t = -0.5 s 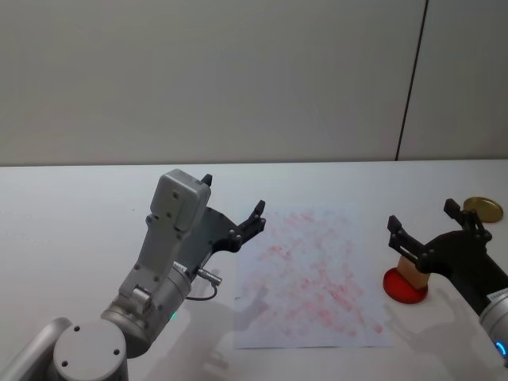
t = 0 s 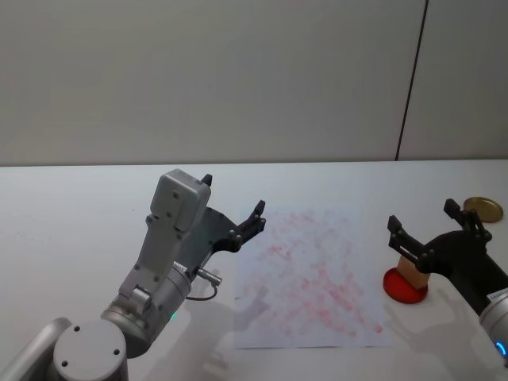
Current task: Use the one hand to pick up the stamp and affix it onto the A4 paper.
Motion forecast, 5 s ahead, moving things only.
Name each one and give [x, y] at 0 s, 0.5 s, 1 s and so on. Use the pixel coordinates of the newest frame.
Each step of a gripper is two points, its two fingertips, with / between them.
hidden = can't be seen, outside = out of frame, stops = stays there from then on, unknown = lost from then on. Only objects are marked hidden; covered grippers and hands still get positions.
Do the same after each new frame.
wooden block stamp: [413, 271] [413, 271] [413, 271] [413, 271] [412, 271] [410, 270] [404, 266] [378, 254] [356, 253] [345, 260] [346, 256]
robot's right gripper: [389, 221]/[442, 204] [390, 226]/[441, 209] [390, 247]/[438, 230] [388, 262]/[433, 244] [386, 272]/[427, 256] [397, 272]/[419, 263] [405, 266]/[415, 262] [375, 254]/[385, 249] [348, 253]/[357, 248] [338, 260]/[347, 254] [331, 266]/[340, 261]

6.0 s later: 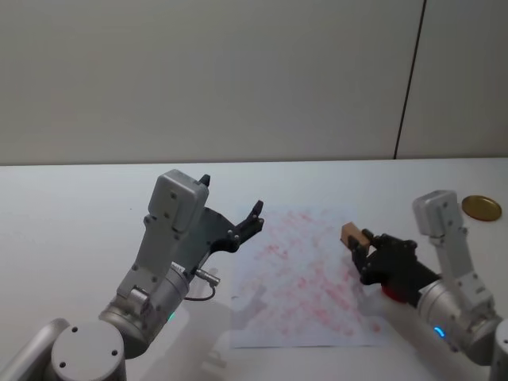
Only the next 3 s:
wooden block stamp: [355, 240] [385, 237] [398, 247] [407, 261] [413, 270] [415, 275] [415, 275]
robot's right gripper: [350, 240]/[360, 235] [383, 235]/[393, 230] [399, 251]/[409, 246] [402, 264]/[412, 259] [406, 270]/[416, 265] [397, 276]/[418, 265] [388, 262]/[428, 239]

